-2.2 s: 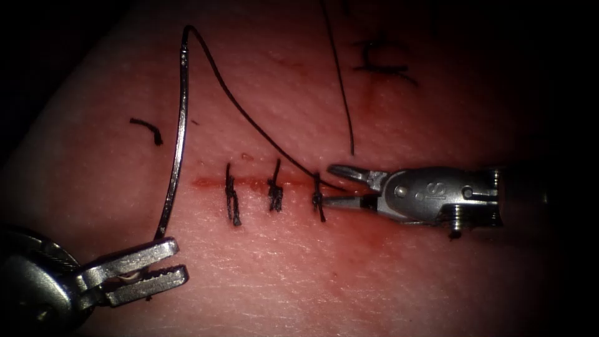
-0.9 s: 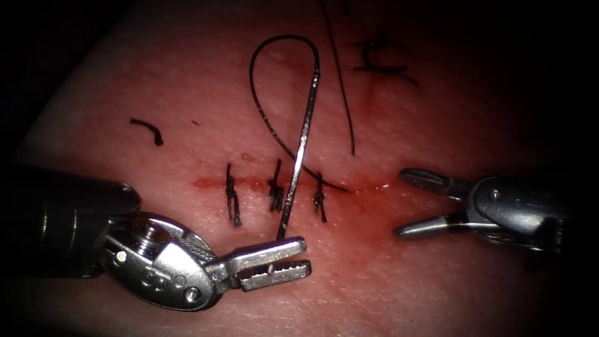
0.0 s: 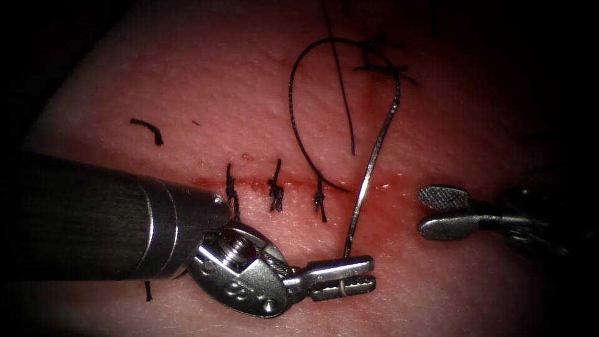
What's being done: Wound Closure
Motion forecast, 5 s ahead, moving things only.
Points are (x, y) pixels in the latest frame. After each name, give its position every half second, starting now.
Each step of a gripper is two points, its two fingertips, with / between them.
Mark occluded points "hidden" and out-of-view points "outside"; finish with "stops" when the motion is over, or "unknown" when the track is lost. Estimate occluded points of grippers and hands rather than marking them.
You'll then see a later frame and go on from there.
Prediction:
curved metal suture needle: (365, 185) (381, 196) (397, 207) (402, 210) (405, 211) (411, 212) (436, 203) (473, 205) (482, 208) (484, 212) (459, 224)
black suture thread: (323, 94) (334, 94) (346, 94) (351, 94) (353, 94) (357, 92) (375, 89) (390, 91) (399, 99) (407, 108) (405, 117)
left gripper: (373, 263)/(374, 284) (388, 272)/(390, 293) (404, 282)/(405, 303) (409, 287)/(410, 307) (414, 290)/(415, 311) (404, 248)/(419, 329) (369, 255)/(372, 336) (354, 256)/(354, 282) (357, 234)/(356, 246) (364, 208)/(362, 218) (352, 198)/(350, 208)
right gripper: (419, 195)/(419, 227) (410, 182)/(412, 209) (401, 170)/(405, 191) (388, 174)/(390, 193) (383, 179)/(382, 188) (386, 177)/(385, 184) (414, 165)/(413, 172) (457, 151)/(457, 163) (473, 143)/(473, 158) (481, 137)/(482, 154) (453, 154)/(453, 171)

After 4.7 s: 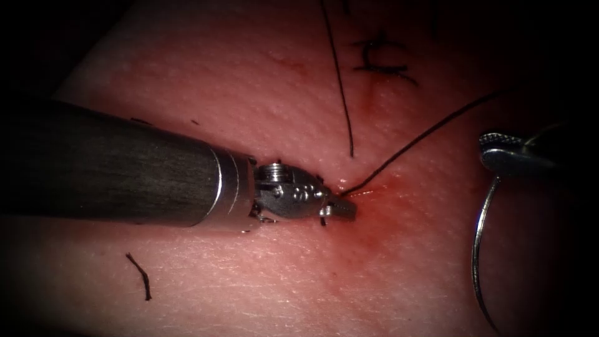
curved metal suture needle: (483, 215) (443, 229) (423, 234) (414, 217) (406, 188) (388, 161) (377, 145) (365, 129) (352, 128) (339, 136) (333, 168)
black suture thread: (407, 112) (404, 120) (386, 126) (374, 112) (364, 100) (349, 97) (337, 95) (325, 92) (314, 95) (304, 102) (304, 120)
left gripper: (356, 207)/(354, 217) (350, 193)/(347, 201) (334, 183)/(331, 190) (330, 190)/(324, 199) (331, 185)/(318, 205) (329, 179)/(315, 205) (328, 178)/(314, 205) (327, 176)/(314, 204) (327, 176)/(313, 204) stops
right gripper: (480, 140)/(481, 157) (434, 163)/(434, 181) (412, 172)/(410, 190) (402, 154)/(400, 171) (401, 125)/(397, 142) (389, 102)/(384, 119) (380, 90)/(374, 108) (372, 78)/(364, 97) (356, 81)/(348, 100) (340, 92)/(332, 112) (332, 124)/(324, 143)

